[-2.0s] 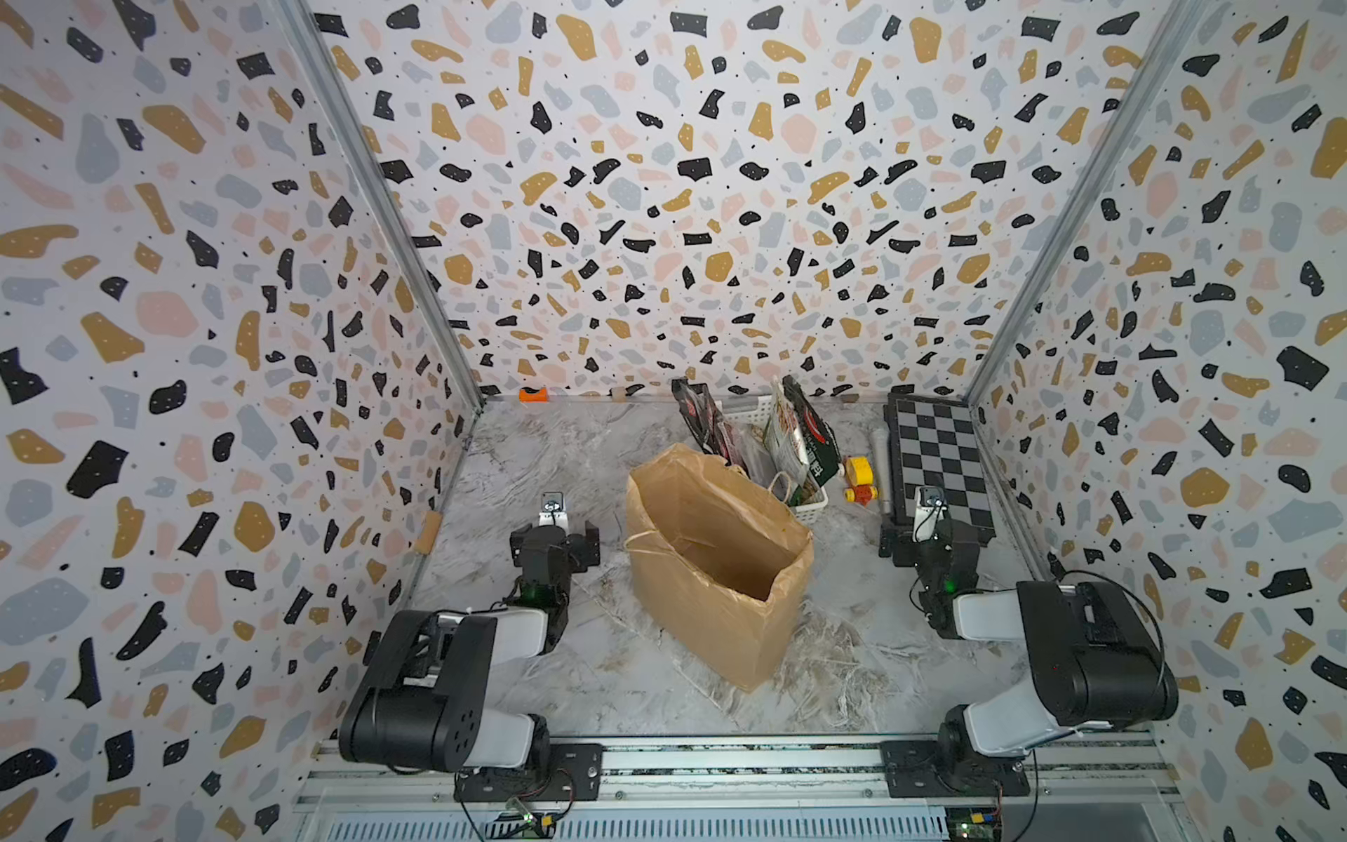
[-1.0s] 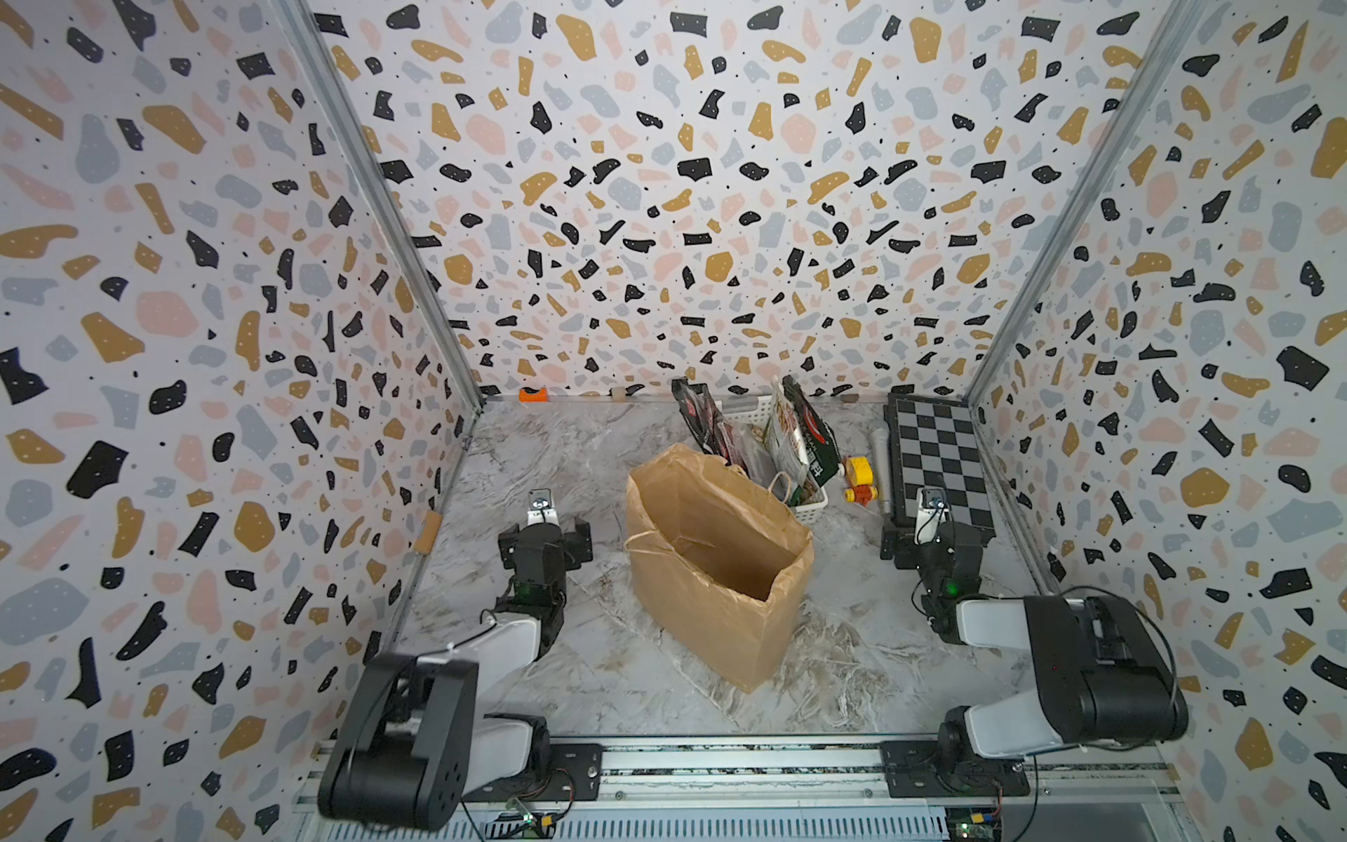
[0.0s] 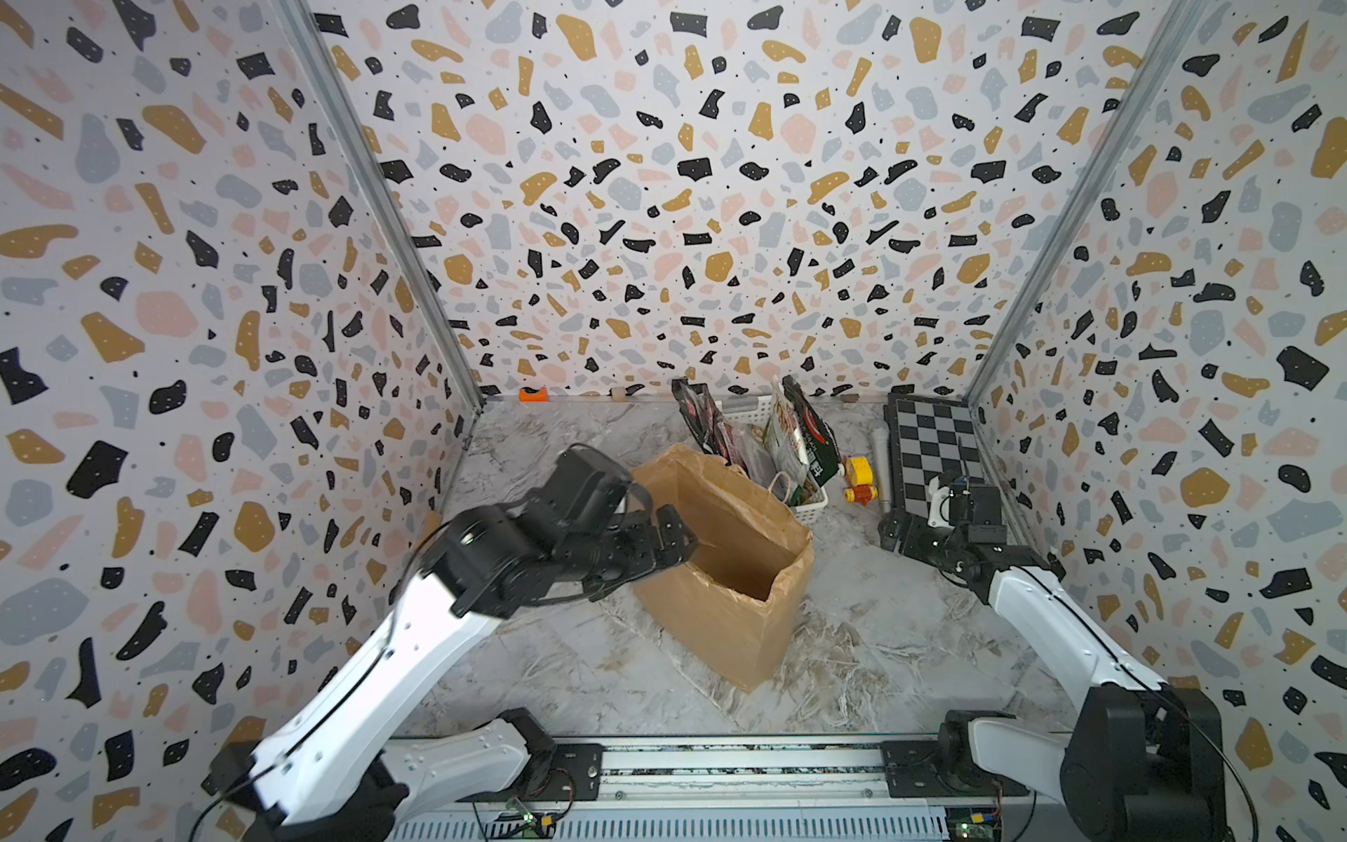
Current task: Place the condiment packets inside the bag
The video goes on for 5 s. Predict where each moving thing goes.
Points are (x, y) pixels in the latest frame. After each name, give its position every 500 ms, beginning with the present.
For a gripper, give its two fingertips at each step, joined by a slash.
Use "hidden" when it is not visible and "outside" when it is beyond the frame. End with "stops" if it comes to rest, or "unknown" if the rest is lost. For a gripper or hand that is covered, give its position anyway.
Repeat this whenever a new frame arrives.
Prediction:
brown paper bag: (718, 564) (718, 564) (707, 564) (659, 568) (625, 568) (598, 571) (596, 568) (615, 560) (682, 538) stops
dark green condiment packet: (810, 436) (810, 436) (810, 436) (810, 436) (805, 436) (798, 437) (794, 436) (803, 430) (841, 394) (828, 403) (741, 470)
robot's left gripper: (638, 566)/(694, 539) (664, 561)/(700, 536) (676, 565)/(677, 564) (599, 563)/(599, 563) (570, 546)/(570, 547) (562, 549)/(562, 549) (566, 547)/(567, 547) (589, 535)/(589, 535) (641, 521)/(641, 521) (651, 521)/(652, 521) (654, 527)/(655, 527)
robot's right gripper: (879, 524)/(923, 542) (880, 523)/(925, 540) (882, 521)/(927, 539) (853, 518)/(886, 528) (842, 473)/(866, 475) (811, 466)/(831, 464) (796, 463)/(814, 459) (812, 455)/(812, 455) (851, 421)/(851, 421) (854, 453)/(854, 453) (766, 517)/(766, 517)

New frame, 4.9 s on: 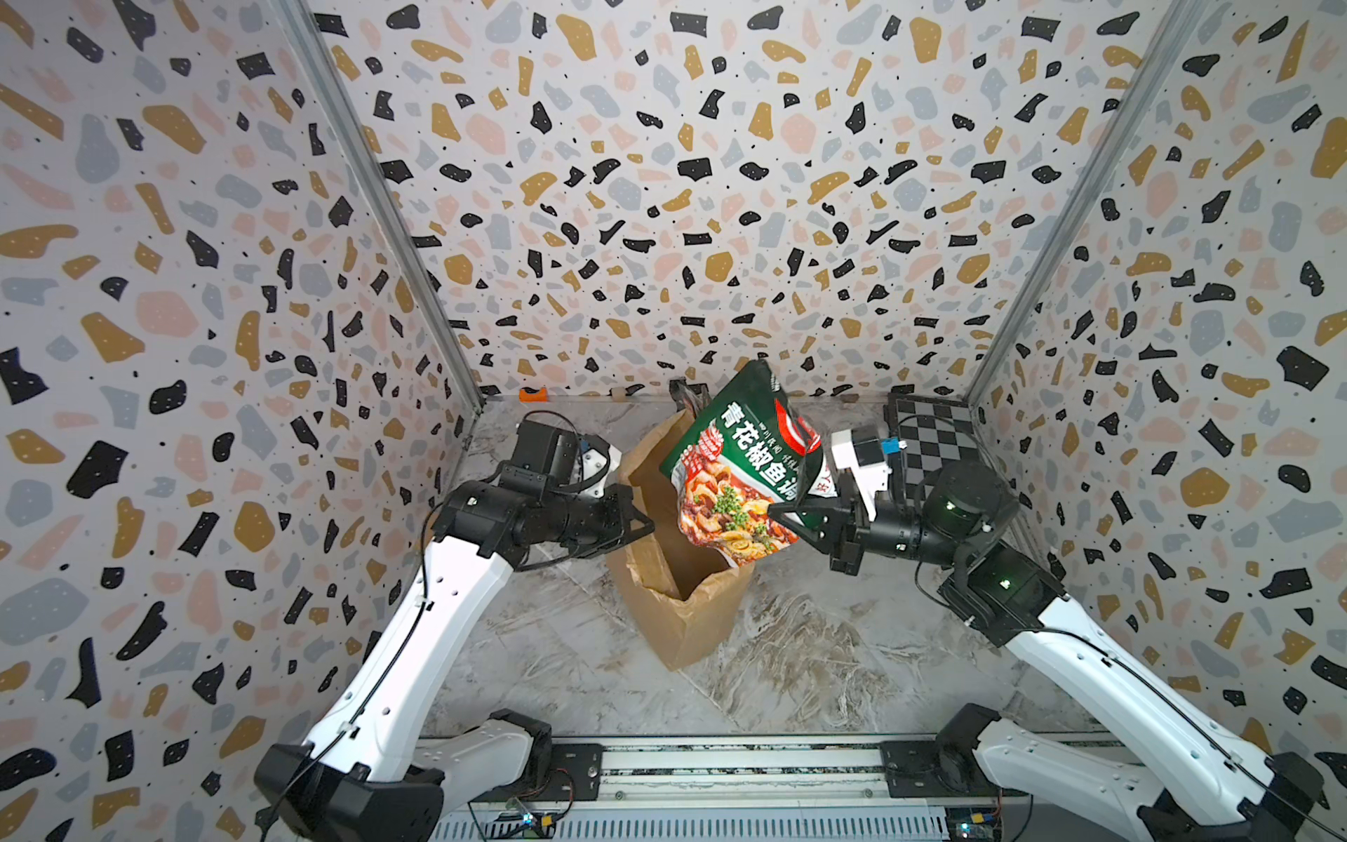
brown paper bag: (682, 539) (697, 535) (706, 537) (720, 539) (718, 563) (718, 566) (723, 563) (724, 565) (716, 562) (707, 559) (702, 557)
dark green condiment packet: (743, 465) (726, 501) (726, 549) (721, 568) (738, 587) (744, 575) (751, 581) (754, 575) (745, 526) (718, 515) (690, 539)
robot's left gripper: (653, 528)/(653, 528) (652, 527)/(653, 526) (655, 523)/(656, 523) (682, 530)/(682, 530) (689, 533)/(690, 533) (692, 532)/(693, 532) (695, 531)/(695, 531) (700, 528)/(701, 528) (675, 545)/(675, 545) (661, 537)/(661, 537) (659, 535)/(659, 535)
robot's right gripper: (775, 508)/(775, 508) (757, 536)/(757, 536) (758, 578)/(758, 578) (760, 583)/(760, 583) (761, 612)/(754, 589) (750, 581)/(749, 573) (758, 594)/(758, 594) (765, 605)/(765, 605) (756, 523)/(756, 523) (731, 527)/(732, 526) (729, 527)/(744, 499)

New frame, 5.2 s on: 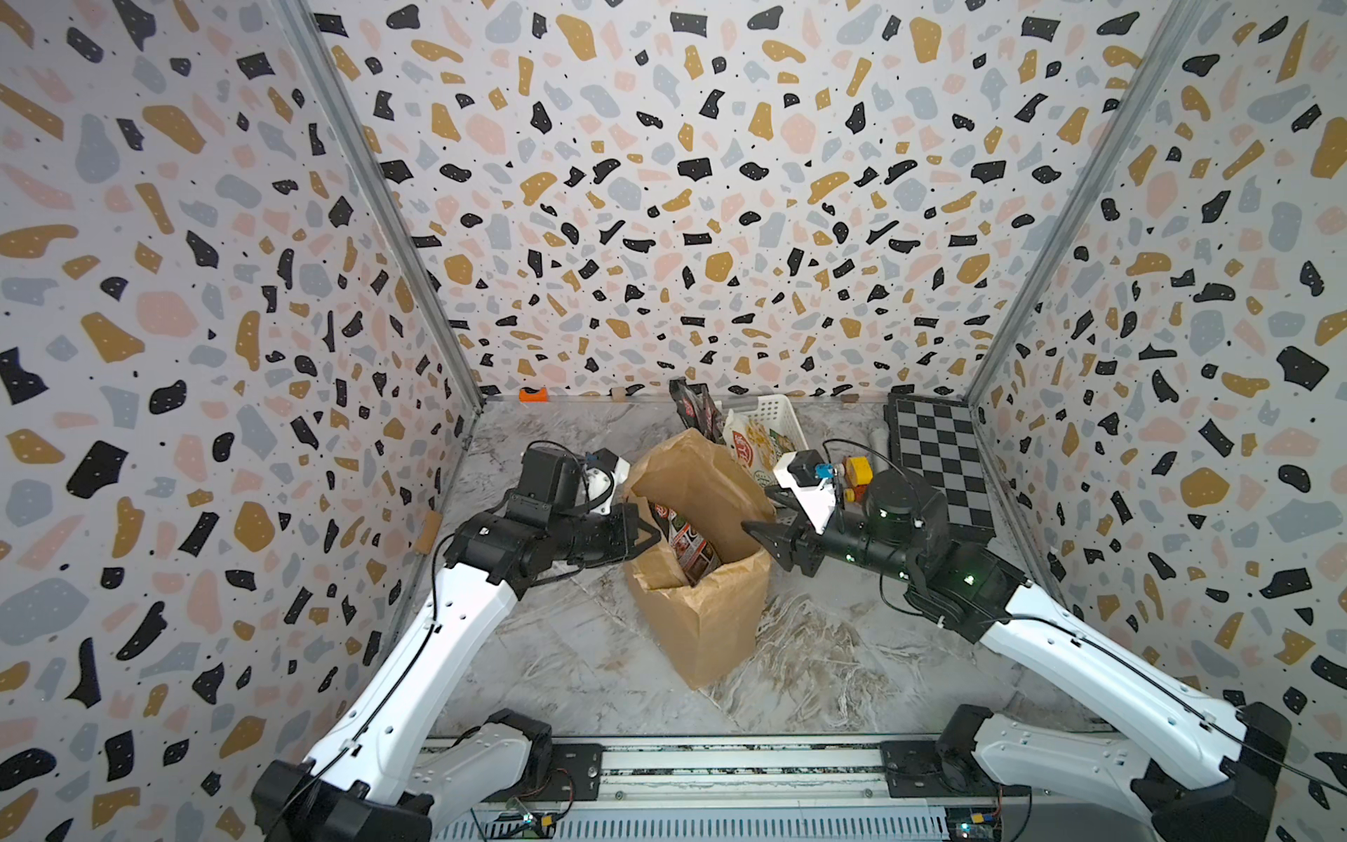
brown paper bag: (701, 556) (684, 554) (692, 571) (692, 578) (686, 568) (677, 568) (676, 571) (709, 556) (710, 554) (715, 562) (717, 570)
dark green condiment packet: (682, 552) (650, 552) (673, 573) (697, 601) (693, 591) (687, 590) (692, 594) (722, 596) (724, 596) stops
robot's left gripper: (659, 536)/(659, 536) (632, 549)/(633, 549) (648, 554)/(648, 554) (653, 552)/(654, 552) (649, 544)/(649, 544) (647, 548)/(647, 548) (653, 550)/(653, 550) (674, 528)/(674, 528) (674, 529)/(674, 528) (670, 533)/(670, 533) (683, 562)/(683, 562)
robot's right gripper: (742, 524)/(762, 493) (800, 502)/(848, 478) (782, 537)/(805, 501) (780, 556)/(803, 525) (712, 604)/(731, 581) (692, 590)/(719, 586) (712, 562)/(712, 562) (734, 497)/(734, 497) (715, 593)/(737, 572) (713, 592)/(756, 577) (734, 581)/(765, 579)

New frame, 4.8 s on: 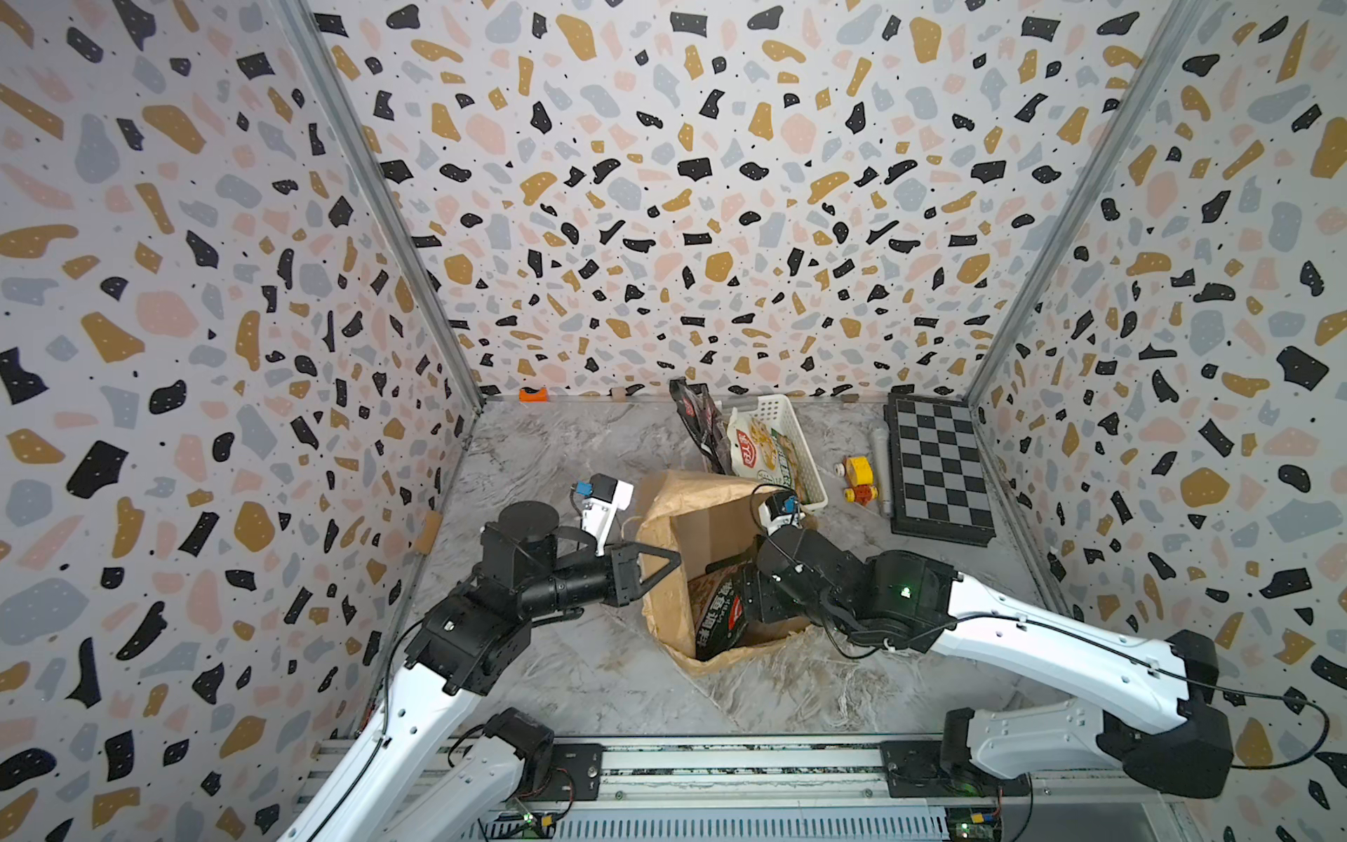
brown paper bag: (718, 570) (716, 569) (721, 578) (700, 586) (667, 589) (650, 587) (637, 581) (638, 573) (636, 569) stops
dark green condiment packet: (728, 608) (731, 598) (737, 599) (715, 588) (675, 572) (661, 564) (654, 552) stops
robot's left gripper: (678, 558)/(678, 558) (679, 562)/(679, 562) (689, 565)/(689, 565) (645, 581)/(645, 581) (616, 584)/(616, 584) (601, 563)/(602, 563) stops
robot's right gripper: (728, 580)/(771, 574) (739, 569)/(739, 569) (731, 541)/(731, 541) (698, 542)/(698, 542) (676, 534)/(676, 534) (670, 531)/(676, 526) (668, 525)/(704, 491) (746, 418)/(797, 403) (719, 446)/(758, 438) (756, 432)/(789, 426) (781, 444)/(781, 444)

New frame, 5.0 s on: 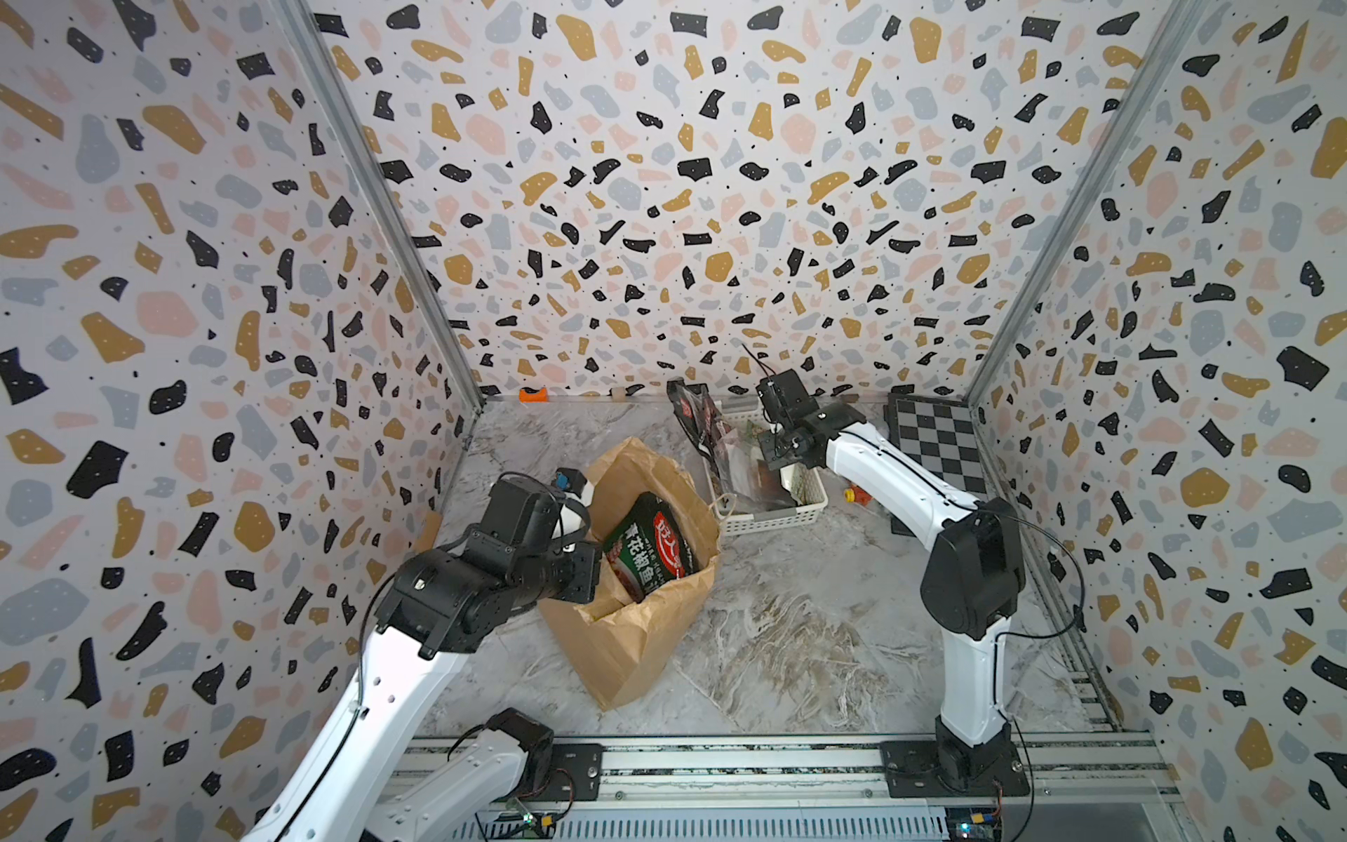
brown paper bag: (627, 570) (633, 569) (636, 568) (638, 569) (640, 574) (642, 579) (629, 577) (596, 564) stops
dark green condiment packet: (648, 547) (653, 547) (655, 548) (657, 550) (660, 554) (663, 558) (648, 550) (617, 535) stops
white and green condiment packet: (791, 461) (766, 429) (704, 457) (684, 515) (672, 543) (660, 571) (642, 560) (611, 543) stops
dark red condiment packet: (718, 442) (718, 442) hidden (718, 442) (718, 442) (718, 442) (718, 442) (718, 442) (723, 442) (759, 441) (770, 441)
robot's left gripper: (596, 559)/(596, 559) (597, 558)/(597, 558) (602, 554)/(602, 554) (604, 553)/(605, 553) (607, 554)/(607, 554) (607, 556)/(608, 556) (585, 557)/(585, 557) (563, 557)/(564, 558) stops
robot's right gripper: (780, 444)/(780, 444) (803, 400)/(803, 400) (724, 444)/(724, 444) (687, 498)/(687, 498) (664, 514)/(670, 512) (707, 476)/(735, 462) (746, 459)/(784, 446) (720, 486)/(754, 473) (702, 497)/(736, 475) (764, 462)/(764, 462) (779, 453)/(818, 443)

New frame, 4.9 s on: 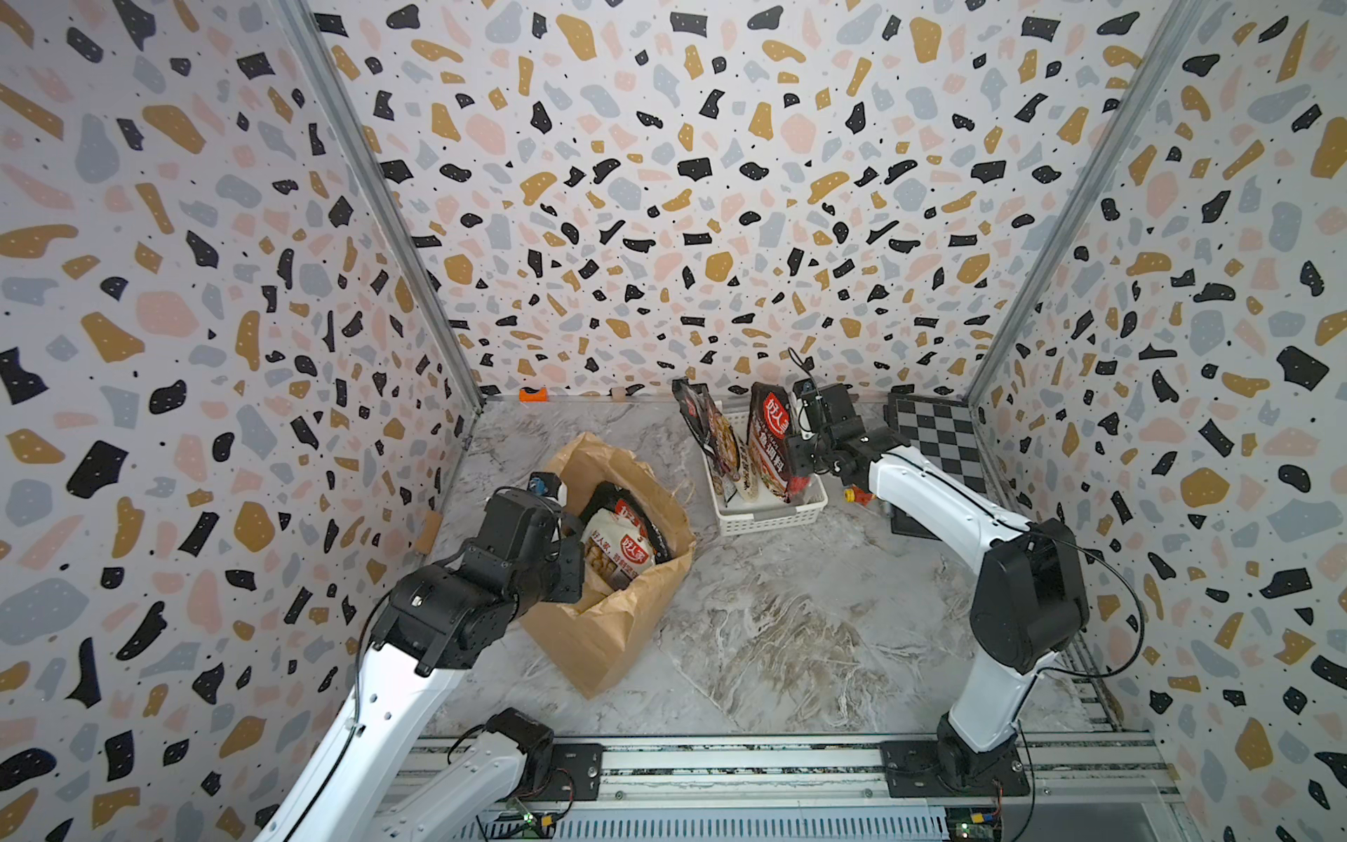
dark green condiment packet: (623, 535) (623, 535) (623, 535) (623, 535) (629, 537) (636, 540) (641, 542) stops
dark red condiment packet: (772, 440) (758, 446) (741, 446) (736, 445) (746, 430) (736, 408) (688, 455) (667, 500) (652, 521) (639, 557) (630, 573)
robot's right gripper: (786, 448)/(816, 441) (759, 445)/(794, 429) (724, 465)/(747, 453) (736, 463)/(753, 456) (761, 448)/(761, 448) (765, 412)/(765, 412) (705, 473)/(705, 473) (666, 510)/(666, 510) (650, 528)/(650, 528) (668, 527)/(684, 516) (723, 456)/(755, 440)

